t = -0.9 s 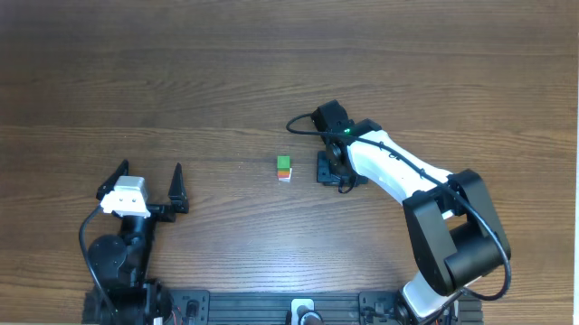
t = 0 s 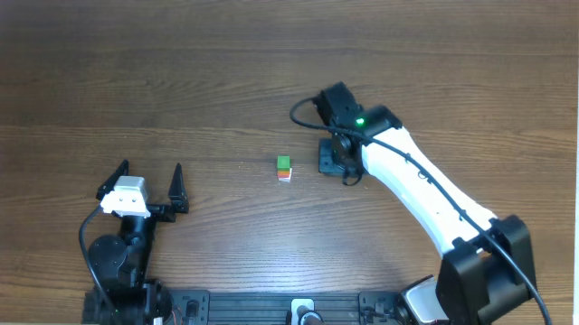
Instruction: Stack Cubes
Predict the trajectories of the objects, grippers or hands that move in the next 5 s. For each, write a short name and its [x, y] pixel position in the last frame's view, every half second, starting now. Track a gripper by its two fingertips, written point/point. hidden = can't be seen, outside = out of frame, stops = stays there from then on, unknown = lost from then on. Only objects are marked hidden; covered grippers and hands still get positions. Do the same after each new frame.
robot's right gripper: [338, 166]/[345, 166] [296, 149]/[303, 149] [285, 158]/[291, 158] [282, 159]/[289, 159] [282, 159]/[289, 159] [281, 159]/[288, 159] [278, 159]/[291, 159] [268, 159]/[300, 159] [274, 138]/[319, 137] [379, 89]/[435, 96] [403, 141]/[453, 149]

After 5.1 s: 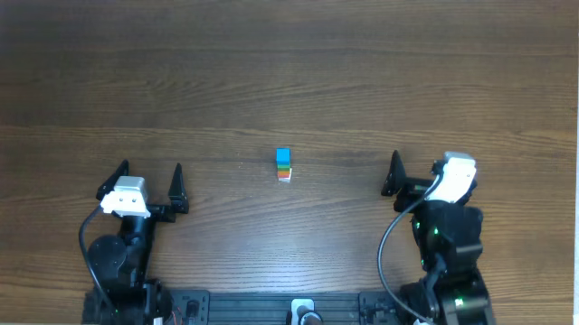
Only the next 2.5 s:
robot's right gripper: [400, 150]/[449, 156] [400, 164]/[448, 166] [388, 168]/[436, 165] stops

